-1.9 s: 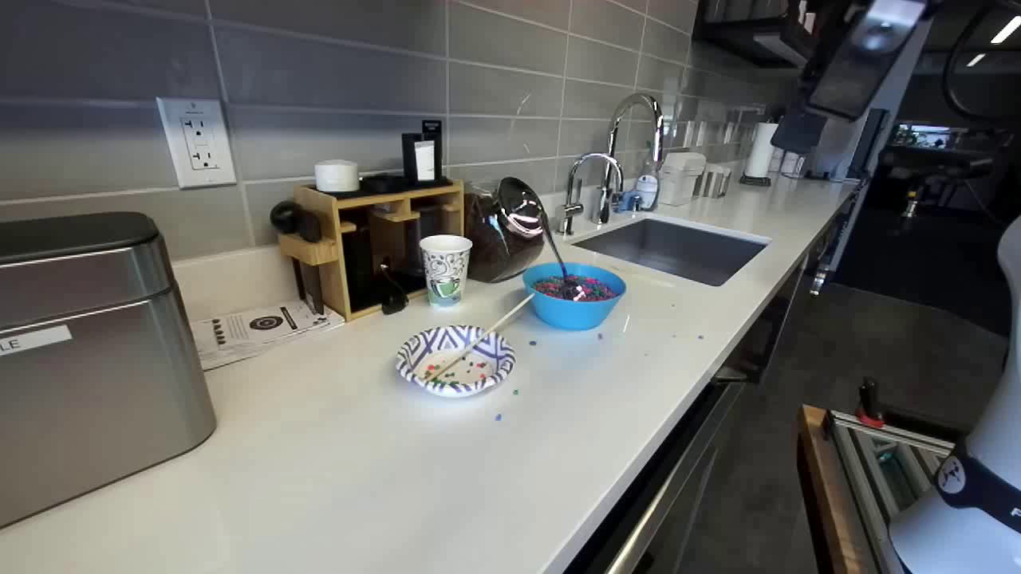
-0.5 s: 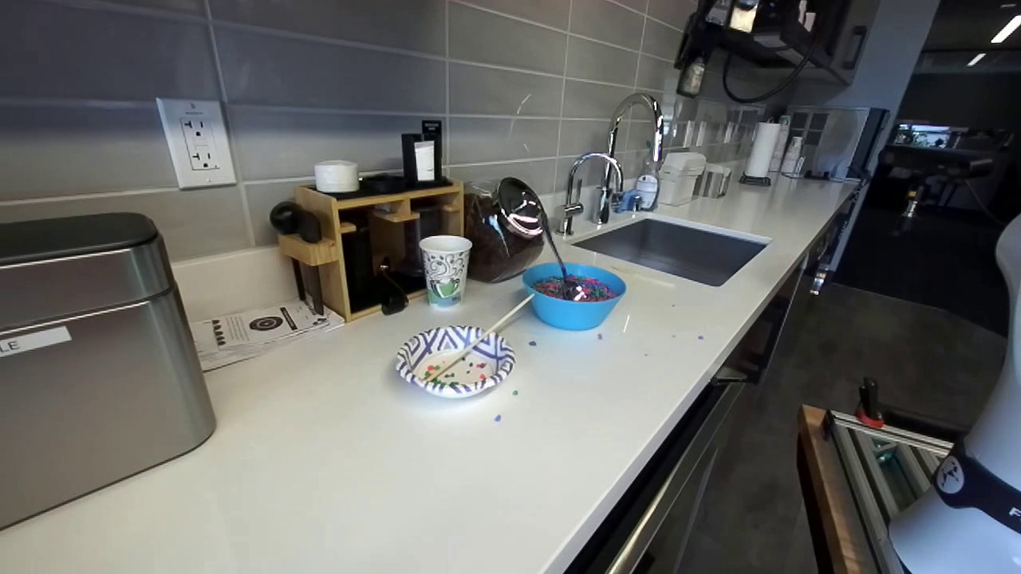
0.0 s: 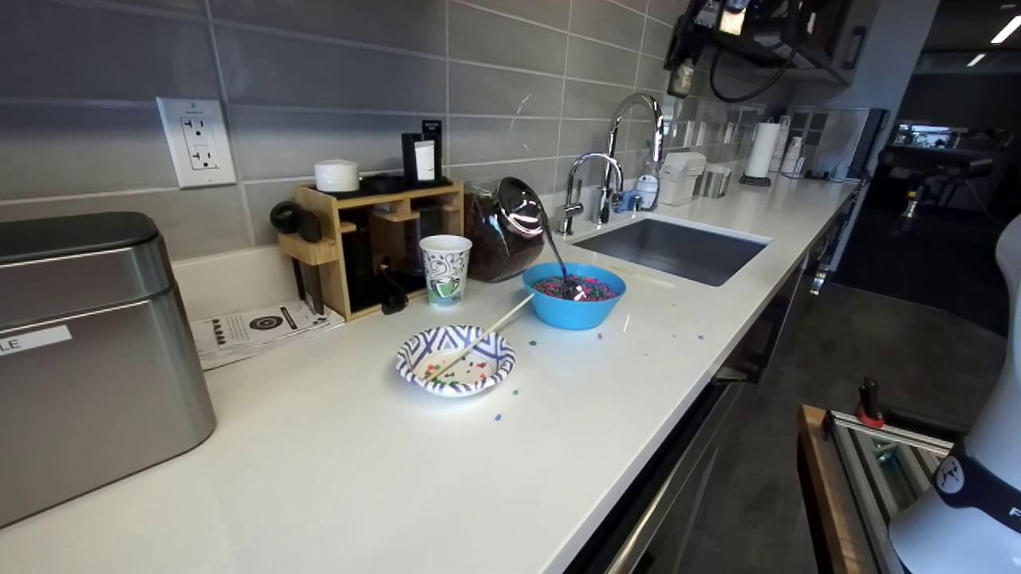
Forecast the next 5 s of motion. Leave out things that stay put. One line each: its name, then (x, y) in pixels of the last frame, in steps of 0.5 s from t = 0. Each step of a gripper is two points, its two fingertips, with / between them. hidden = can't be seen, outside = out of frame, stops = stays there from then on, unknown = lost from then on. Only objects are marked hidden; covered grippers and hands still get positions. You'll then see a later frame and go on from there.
gripper: (679, 97)/(724, 45) (676, 100)/(726, 46) (694, 128)/(753, 81) (641, 131)/(692, 97) (632, 137)/(685, 109) (599, 154)/(649, 143) (548, 175)/(584, 172) (528, 205)/(557, 204) (530, 216)/(557, 214) stops

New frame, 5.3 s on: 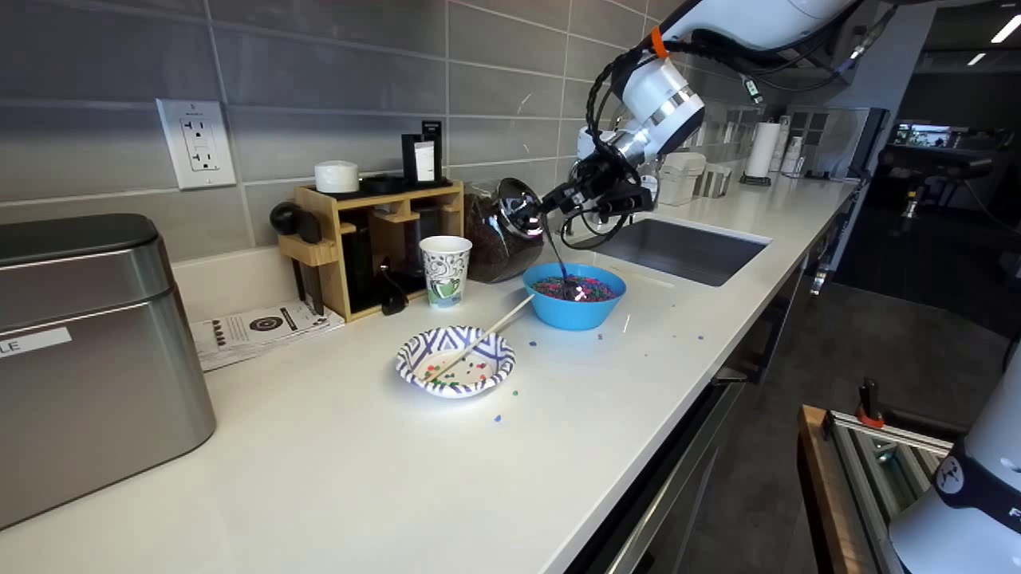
gripper: (537, 219)/(563, 213) (548, 220)/(577, 214) (544, 227)/(573, 220) (542, 231)/(566, 224) (540, 235)/(561, 230) (535, 237)/(554, 232) (532, 234)/(548, 230) stops

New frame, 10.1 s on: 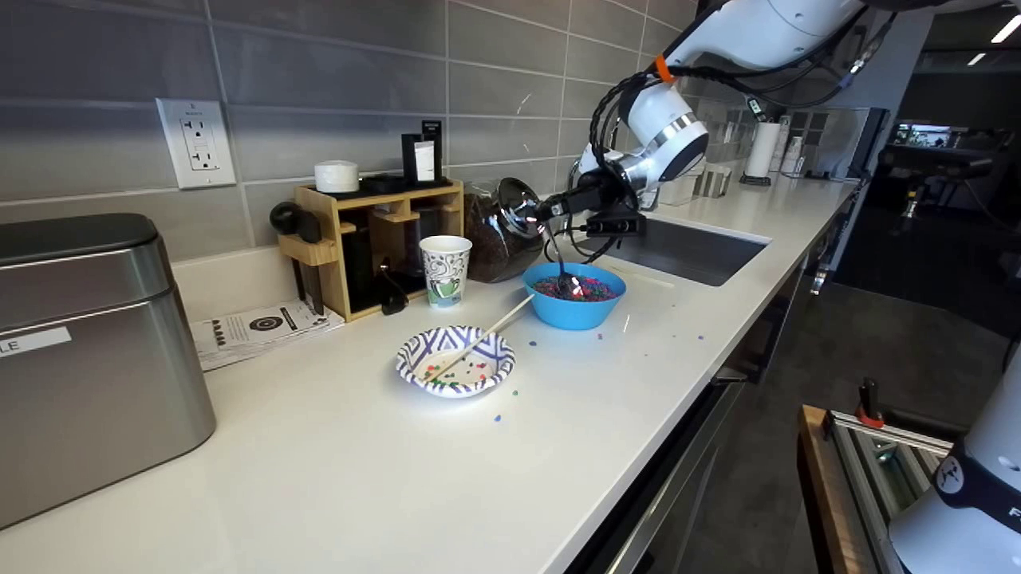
gripper: (539, 220)/(539, 220) (547, 204)/(548, 204) (556, 193)/(557, 194) (557, 199)/(557, 199) (558, 204)/(559, 204) (556, 211)/(556, 211) (553, 214)/(553, 214) (550, 218)/(550, 218) (549, 223)/(549, 223) (548, 227)/(548, 227) (547, 231)/(547, 231)

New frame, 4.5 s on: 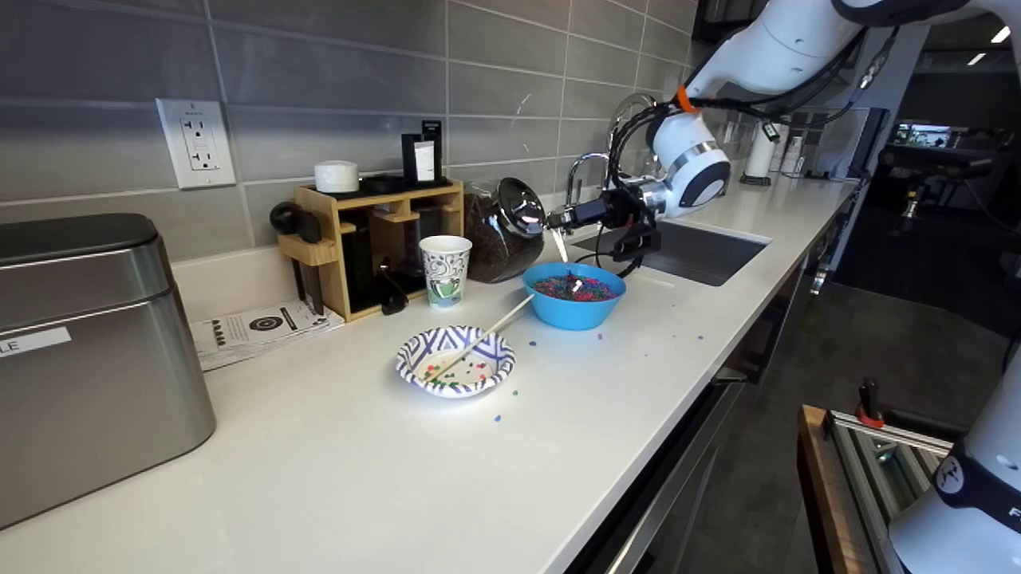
metal spoon: (566, 263) (566, 263) (565, 260) (565, 256) (565, 250) (565, 244) (566, 238) (566, 232) (568, 229) (572, 226) (577, 223)
spoonful of colorful beads: (576, 292) (576, 292) (575, 289) (574, 283) (573, 277) (573, 268) (573, 259) (574, 248) (576, 242) (581, 238) (587, 234)
gripper: (548, 227)/(548, 227) (547, 231)/(547, 231) (546, 229)/(547, 229) (546, 221)/(546, 221) (545, 216)/(546, 216) (546, 211)/(546, 211) (546, 207)/(546, 207) (547, 201)/(547, 201) (549, 200)/(549, 199) (558, 196)/(558, 195) (564, 195)/(564, 194)

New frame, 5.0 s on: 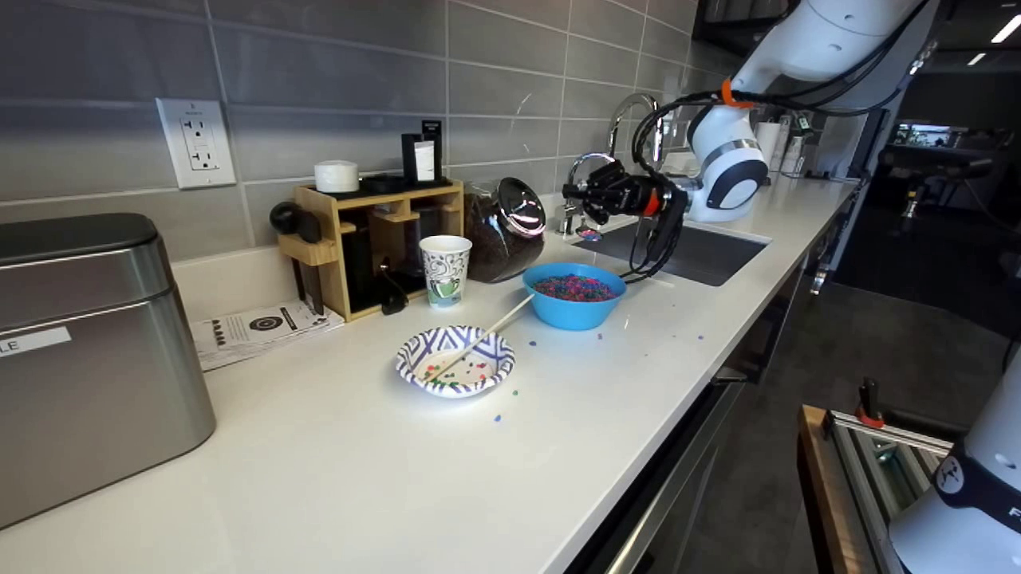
metal spoon: (577, 223) (579, 223) (581, 223) (579, 221) (577, 219) (574, 217) (550, 223) (530, 237) (523, 246) (515, 251) (495, 263)
spoonful of colorful beads: (587, 234) (588, 234) (589, 233) (586, 231) (583, 228) (579, 227) (547, 234) (525, 248) (518, 258) (510, 263) (488, 277)
gripper: (564, 195)/(564, 194) (563, 195)/(564, 195) (566, 195)/(566, 195) (576, 190)/(576, 190) (577, 192)/(577, 192) (566, 188)/(566, 187) (542, 191)/(543, 191) (526, 209)/(526, 209) (525, 213)/(525, 213) (517, 215)/(517, 215) (501, 223)/(501, 222)

